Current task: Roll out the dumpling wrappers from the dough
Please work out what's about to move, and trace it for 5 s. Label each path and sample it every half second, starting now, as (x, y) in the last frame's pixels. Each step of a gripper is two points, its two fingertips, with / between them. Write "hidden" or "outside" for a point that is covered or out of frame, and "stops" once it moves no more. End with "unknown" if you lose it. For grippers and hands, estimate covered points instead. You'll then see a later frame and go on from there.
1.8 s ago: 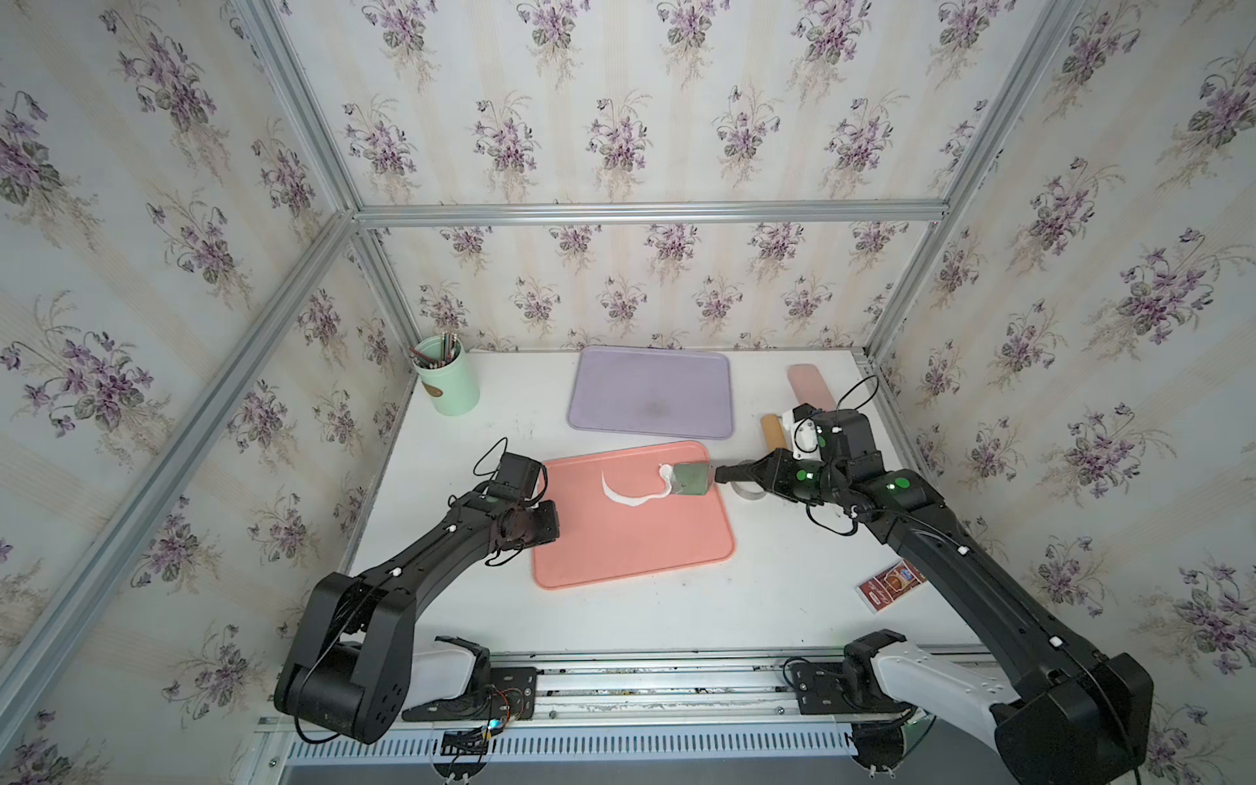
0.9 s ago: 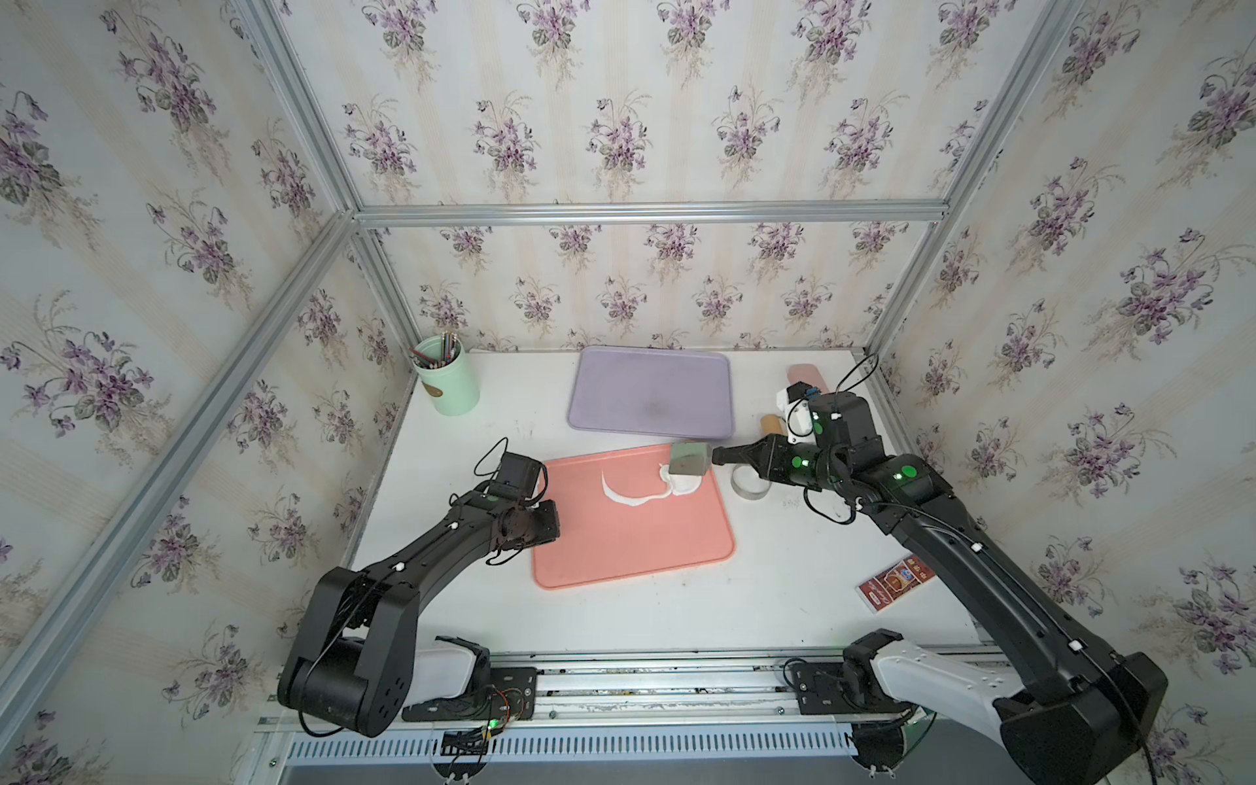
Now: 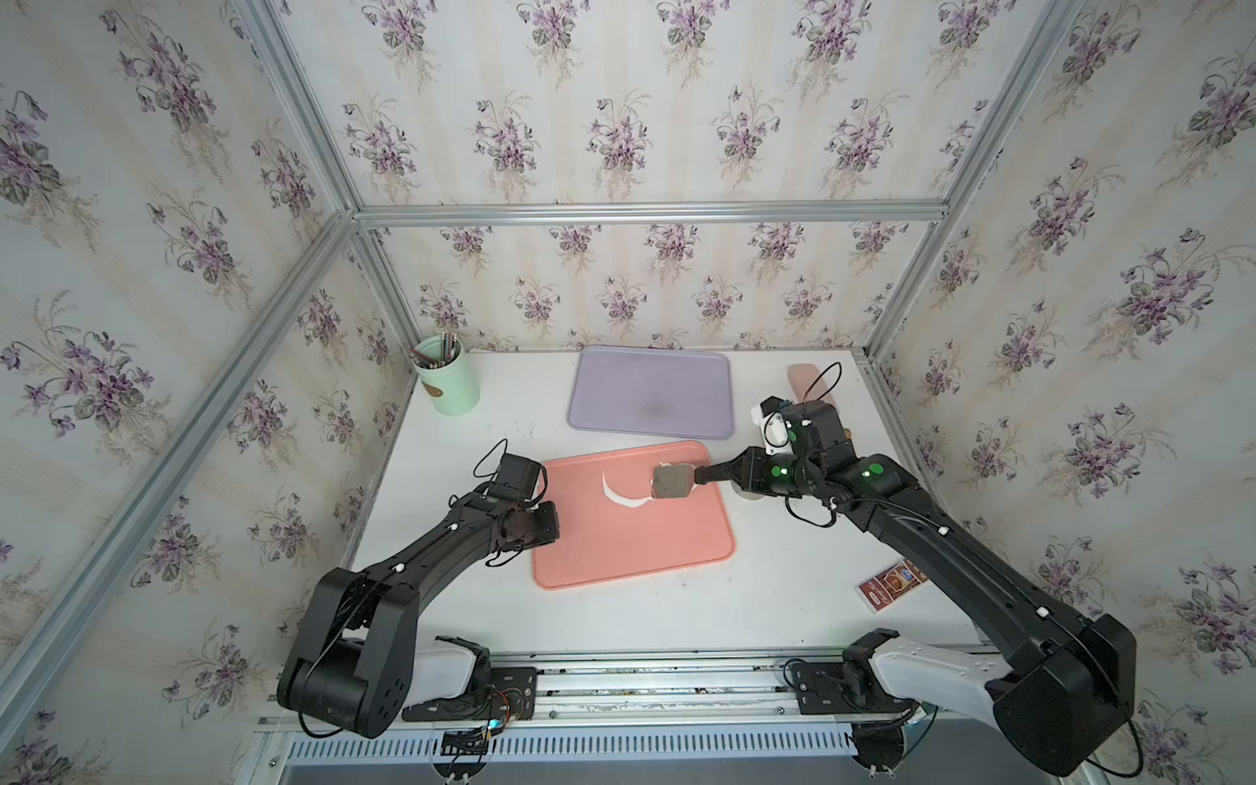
metal spatula with black handle: (706, 475) (704, 451) (714, 467) (706, 465) (701, 467) (699, 473) (706, 461) (703, 469) (699, 469) (667, 485) (697, 449)
robot's left gripper: (543, 533)/(555, 530) (543, 532)/(554, 529) (543, 532)/(554, 529) (543, 532)/(554, 529) (543, 533)/(554, 530) (541, 530)/(550, 527) (511, 532)/(521, 528) (520, 530)/(528, 527) (525, 528)/(528, 527) stops
robot's right gripper: (724, 469)/(731, 471) (724, 449)/(731, 450) (728, 461)/(735, 462) (716, 454)/(724, 455) (711, 470)/(718, 470) (713, 473)/(721, 473) (714, 461)/(722, 461) (707, 467)/(715, 467) (703, 470)/(711, 470) (681, 487)/(687, 488) (703, 452)/(711, 453)

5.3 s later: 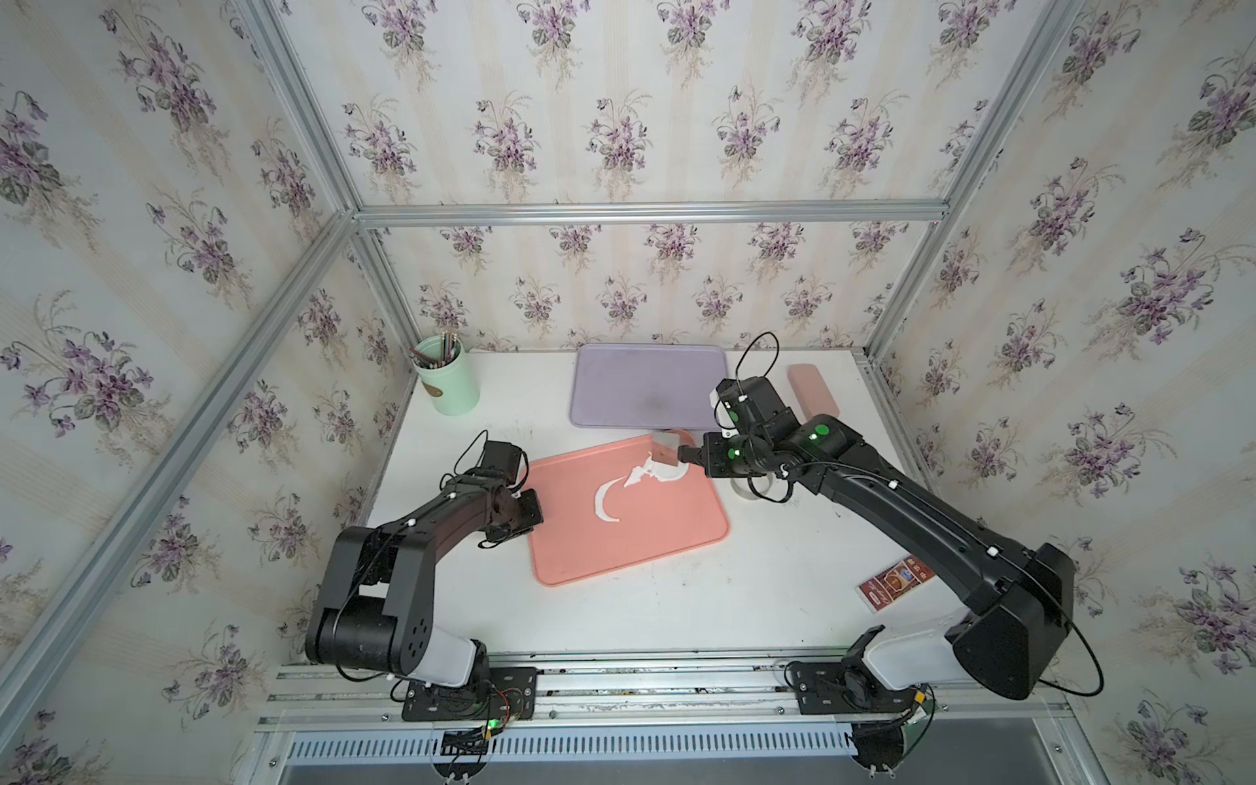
robot's right gripper: (700, 456)/(708, 456) (692, 457)/(700, 457) (691, 460)/(699, 460) (696, 455)/(704, 454) (688, 456)/(696, 455) (690, 471)/(698, 471) (698, 457)/(706, 456) (691, 458)/(700, 457) (689, 474)/(697, 473) (689, 495)/(697, 494) (691, 505)/(699, 504)

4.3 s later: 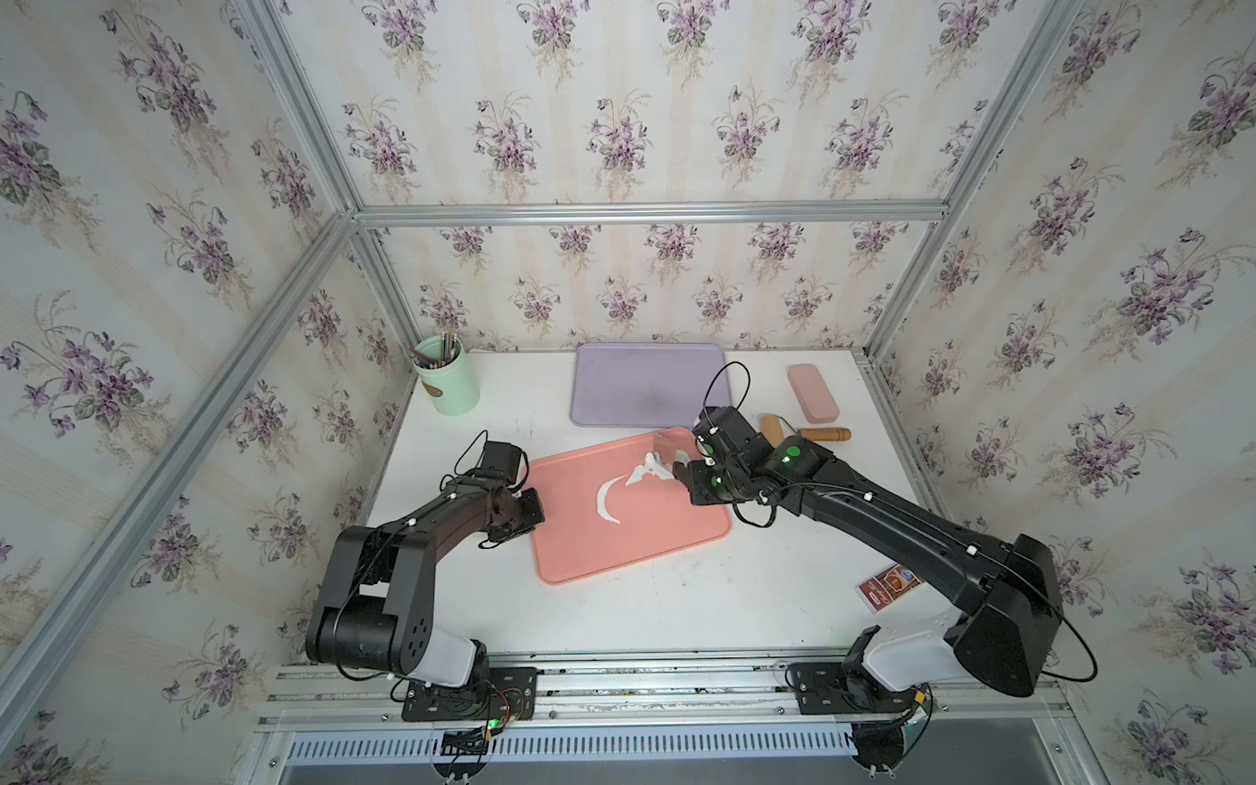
metal spatula with black handle: (685, 471) (688, 467) (691, 464) (692, 462) (686, 465) (682, 476) (677, 493) (656, 501) (665, 493) (746, 483) (729, 502)
robot's right gripper: (689, 486)/(698, 486) (688, 502)/(696, 502) (674, 519)/(682, 519) (695, 476)/(703, 476) (689, 480)/(698, 480) (691, 493)/(699, 493) (685, 517)/(693, 517) (677, 539)/(685, 538) (678, 518)/(686, 517) (750, 501)/(756, 505) (740, 515)/(743, 522)

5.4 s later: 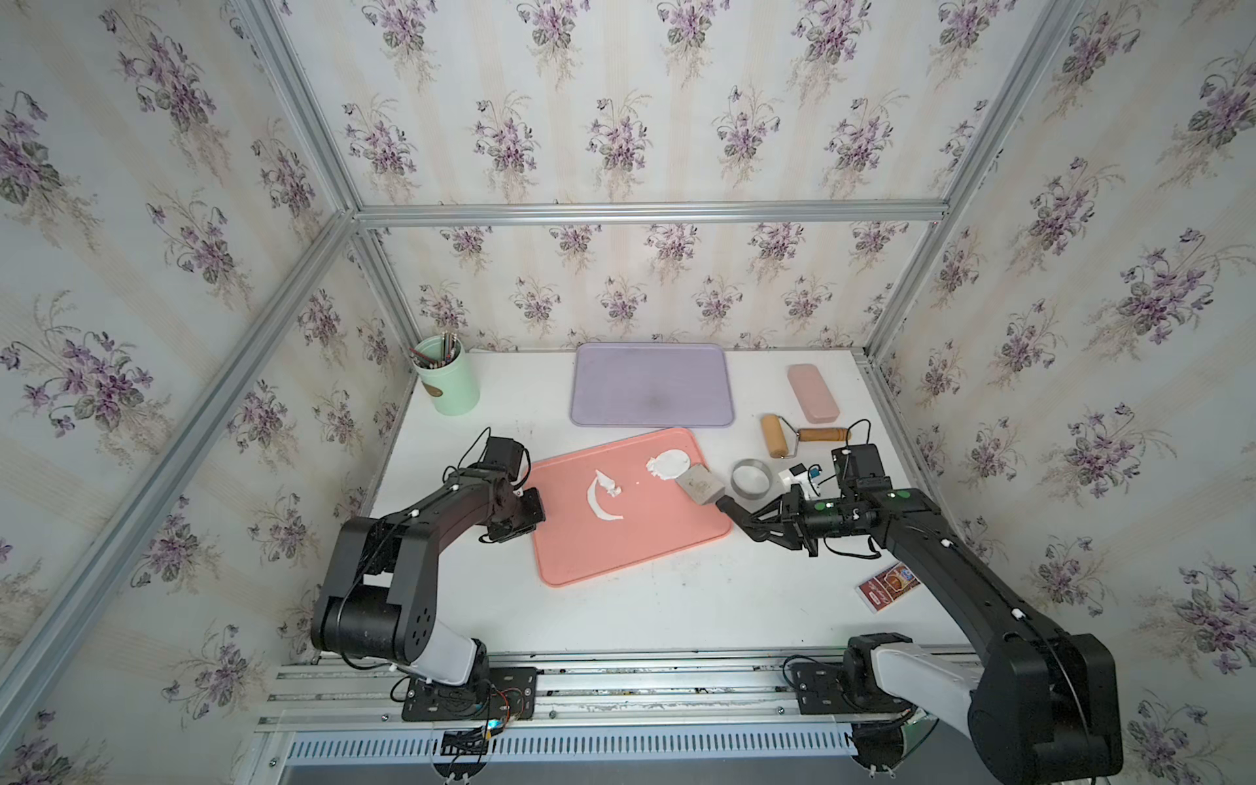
metal spatula with black handle: (732, 508) (738, 508) (734, 508) (725, 498) (714, 489) (708, 451) (713, 404) (734, 414) (714, 426) (709, 510) (706, 512)
round white dough wrapper: (667, 465) (669, 465) (669, 461) (669, 460) (666, 453) (664, 412) (676, 366) (697, 385) stops
robot's left gripper: (532, 528)/(534, 527) (533, 525)/(535, 524) (534, 525)/(536, 525) (537, 523)/(539, 522) (538, 522)/(540, 522) (542, 520)/(544, 520) (539, 523)/(541, 522) (537, 520)/(548, 517) (520, 514)/(549, 507) (504, 499)/(541, 490) (467, 483)/(518, 471)
robot's right gripper: (745, 522)/(749, 529) (751, 521)/(754, 528) (746, 523)/(748, 530) (740, 508)/(742, 515) (721, 504)/(723, 510) (720, 463)/(720, 469) (709, 412)/(712, 417) (731, 423)/(738, 426) (723, 446)/(729, 449) (726, 537)/(729, 542) (746, 503)/(786, 525)

